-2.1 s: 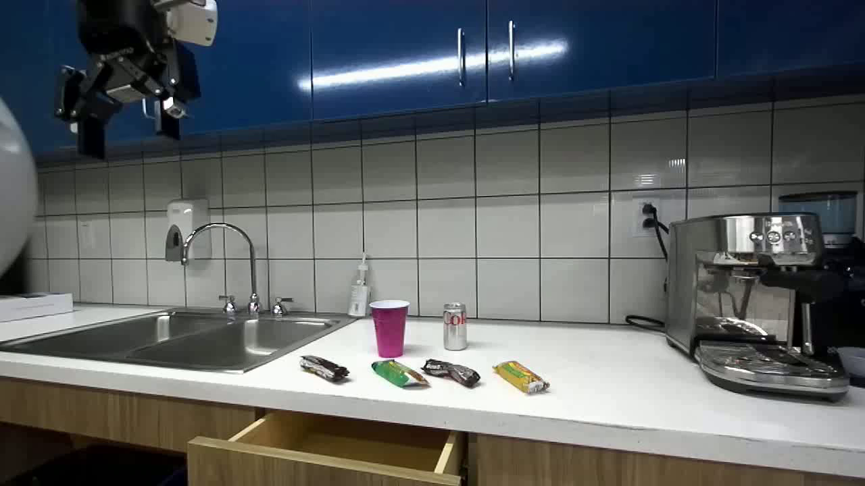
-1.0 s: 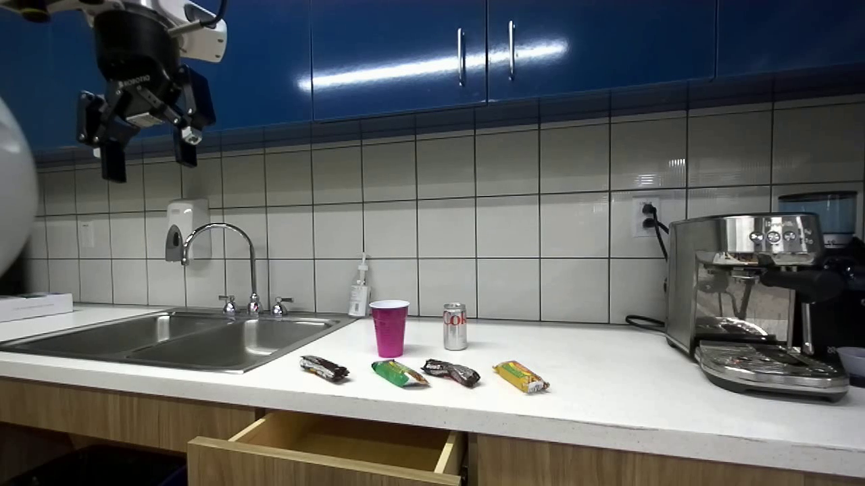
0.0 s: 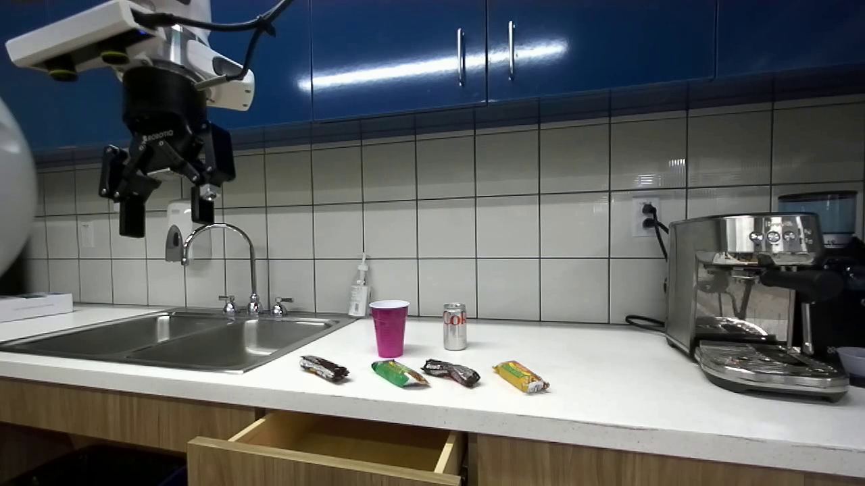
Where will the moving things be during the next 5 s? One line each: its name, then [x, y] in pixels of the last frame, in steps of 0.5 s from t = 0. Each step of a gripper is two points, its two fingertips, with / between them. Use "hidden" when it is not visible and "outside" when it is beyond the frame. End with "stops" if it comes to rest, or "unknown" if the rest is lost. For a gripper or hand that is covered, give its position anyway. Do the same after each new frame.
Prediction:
gripper: [206, 224]/[137, 236] [218, 263]/[153, 273] [241, 300]/[179, 307] [275, 326]/[215, 332] [297, 355]/[238, 358] [313, 383]/[257, 384] [332, 407]/[279, 407] [342, 422]/[291, 422] [348, 435]/[297, 436] [345, 447]/[294, 448] [340, 462]/[289, 462]

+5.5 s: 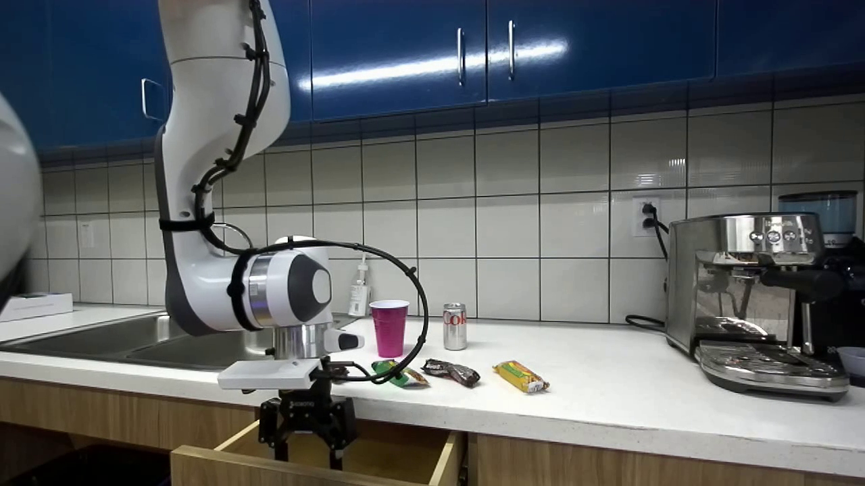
gripper: [335, 474]/[283, 473] outside outside outside outside [314, 408]/[258, 407] [332, 365]/[277, 367] [345, 346]/[289, 350] [355, 350]/[301, 356] [348, 348]/[298, 357] [344, 349]/[298, 358]

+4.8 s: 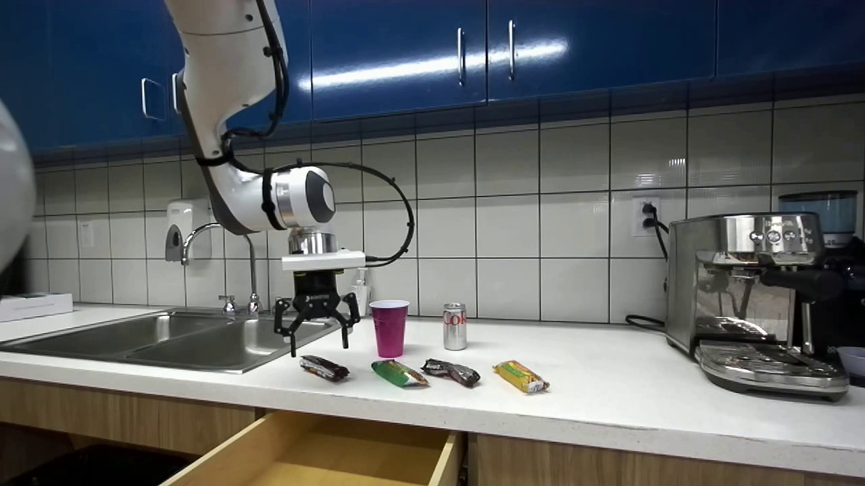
dark brown snack bar: [324, 367] [324, 367] [324, 367] [325, 367] [329, 361] [330, 350] [317, 366] [293, 395] [284, 424] [275, 454] [270, 471]
gripper: [344, 349]/[297, 357] [345, 352]/[302, 362] [346, 361]/[305, 372] [339, 369]/[315, 375] [331, 366]/[325, 368] [332, 354]/[325, 356] [320, 371]/[312, 373] [294, 402]/[284, 405] [269, 444]/[258, 448] [268, 469]/[257, 474] [275, 483]/outside

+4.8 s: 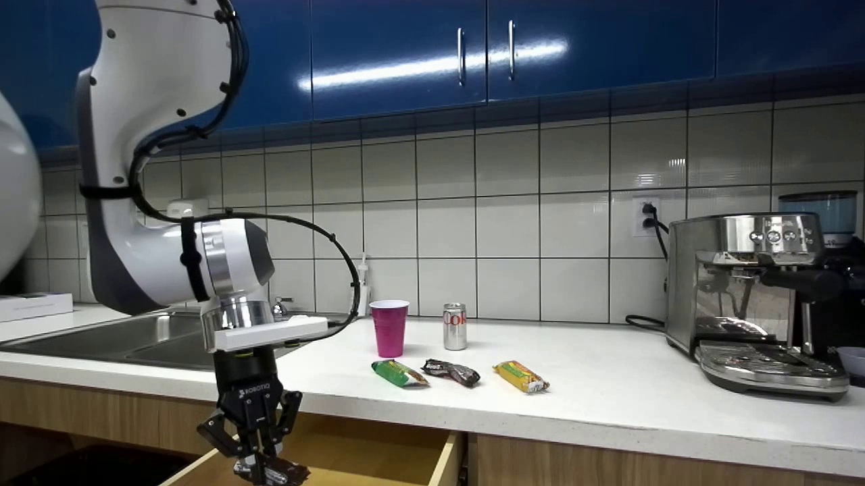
gripper: [273, 477]/[262, 482] outside outside outside [320, 452]/[266, 482] [339, 396]/[286, 416] [370, 357]/[324, 374] [395, 352]/[351, 365] stops

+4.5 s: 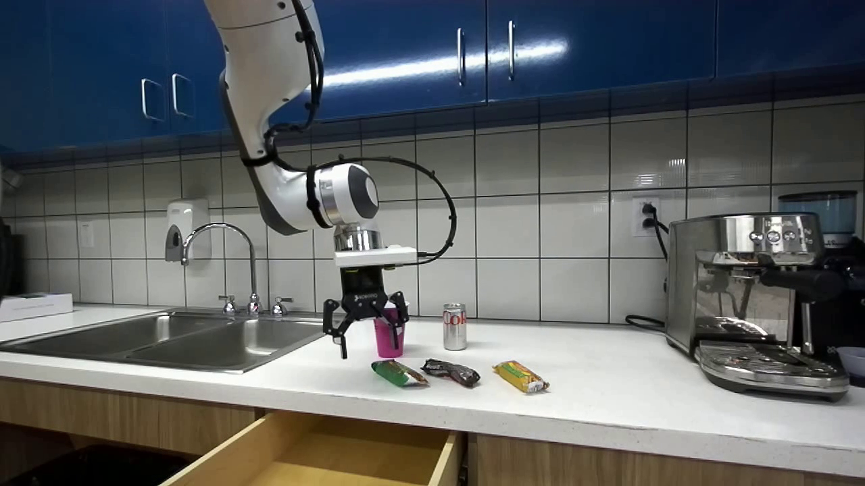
green snack bar: [399, 373] [399, 373] [399, 373] [399, 373] [399, 373] [399, 373] [398, 373] [396, 370] [389, 368] [373, 378] [358, 395]
gripper: [394, 350]/[348, 359] [394, 351]/[348, 361] [401, 356]/[356, 366] [410, 359]/[367, 368] [414, 362]/[372, 371] [415, 366]/[375, 375] [403, 374]/[385, 378] [403, 372]/[385, 376] [397, 367]/[378, 372] [378, 379]/[357, 383] [366, 396]/[342, 402]

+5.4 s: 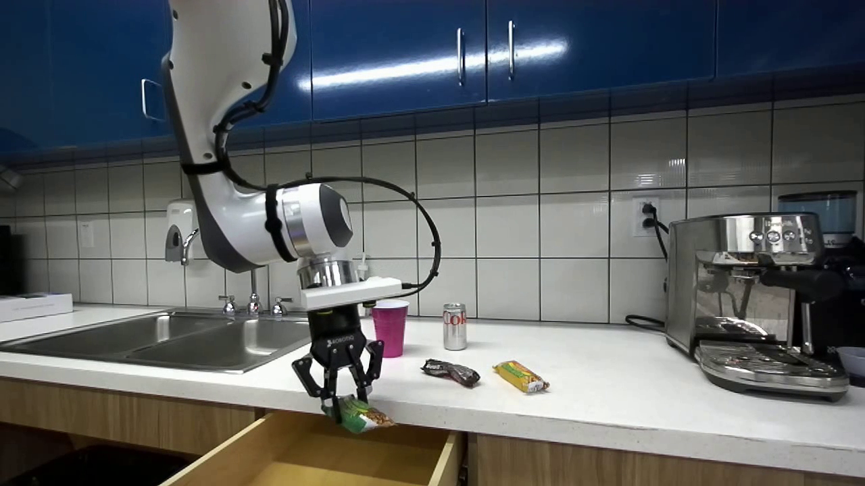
green snack bar: [355, 414] [351, 445] [345, 473] hidden hidden hidden hidden hidden hidden hidden hidden
gripper: [364, 414]/[340, 422] [357, 441]/[333, 452] [352, 475]/outside outside [367, 472]/outside [380, 424]/[326, 450] [399, 379]/[349, 399] [428, 355]/[385, 373] [449, 353]/[410, 371] [455, 358]/[417, 371] [462, 362]/[425, 373]

